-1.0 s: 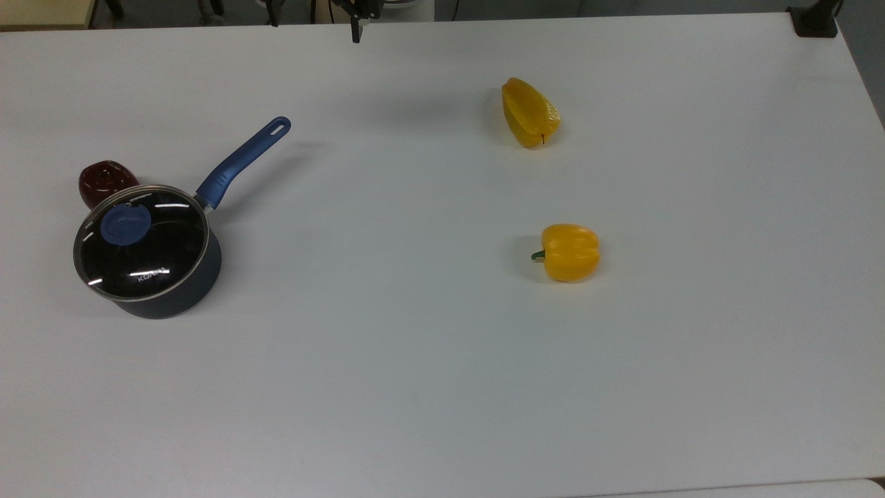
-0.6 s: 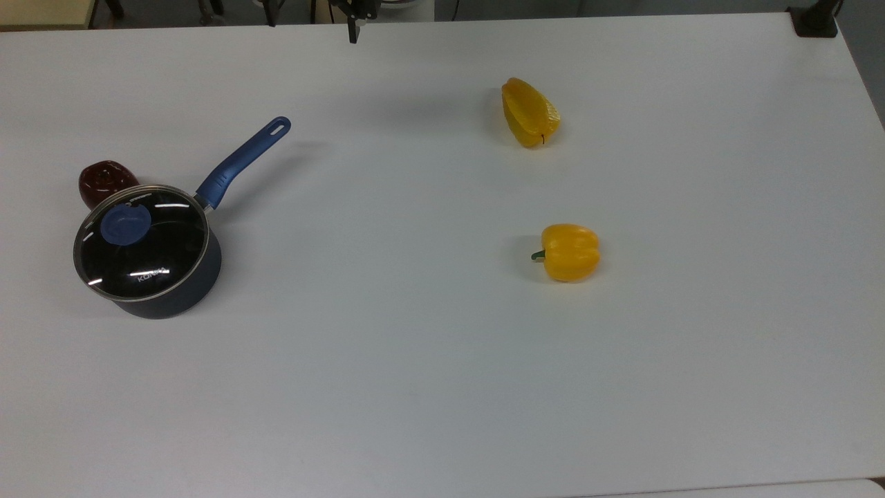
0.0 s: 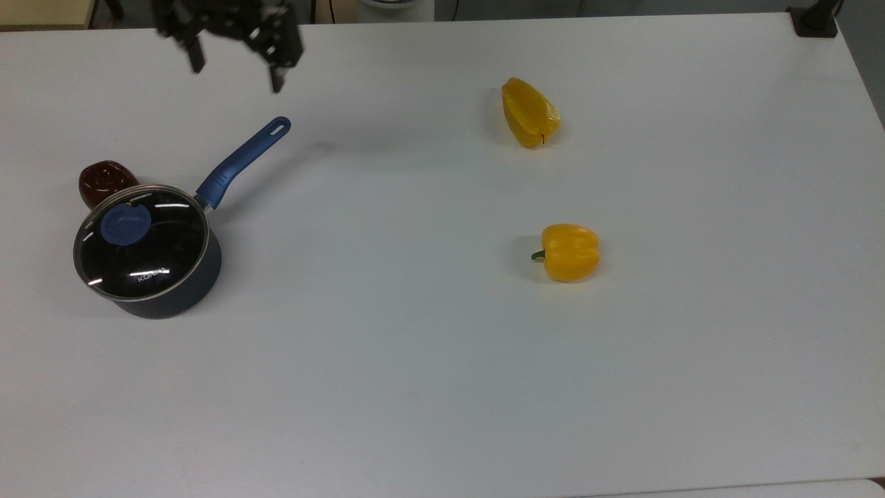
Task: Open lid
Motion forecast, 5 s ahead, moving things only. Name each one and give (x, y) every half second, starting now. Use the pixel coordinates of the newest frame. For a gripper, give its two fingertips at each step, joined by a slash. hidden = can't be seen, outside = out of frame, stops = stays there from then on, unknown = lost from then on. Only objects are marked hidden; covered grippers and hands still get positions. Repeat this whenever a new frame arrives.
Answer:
glass lid with blue knob: (141, 242) (141, 242) (141, 242) (141, 242) (142, 243) (144, 234) (151, 212) (321, 242) (386, 263) (398, 278) (403, 283)
black robot gripper: (196, 71)/(277, 91) (112, 142)/(187, 166) (79, 195)/(150, 221) (89, 217)/(159, 233) (99, 229)/(151, 237) (101, 220)/(151, 228) (105, 194)/(157, 205) (281, 228)/(335, 242) (353, 254)/(403, 265) (368, 270)/(416, 279) (373, 276)/(422, 285)

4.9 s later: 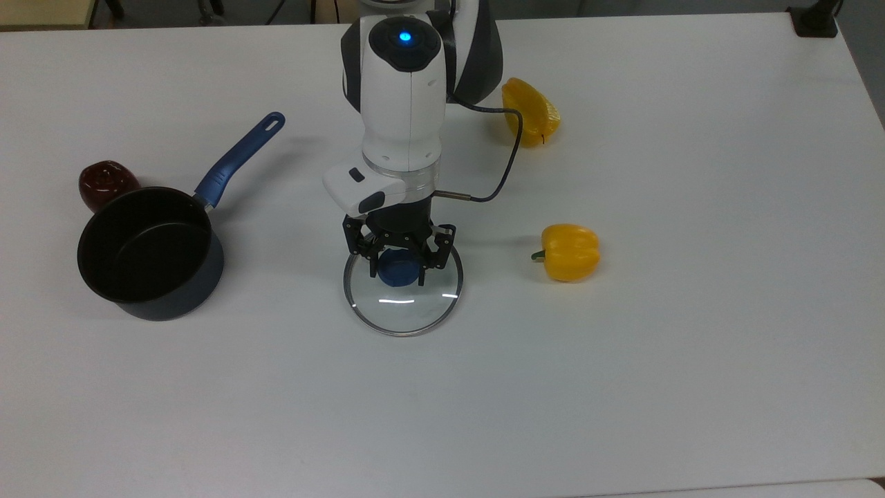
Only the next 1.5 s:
black robot gripper: (373, 277)/(420, 285) (373, 274)/(433, 284) (362, 257)/(430, 268) (317, 166)/(393, 179)

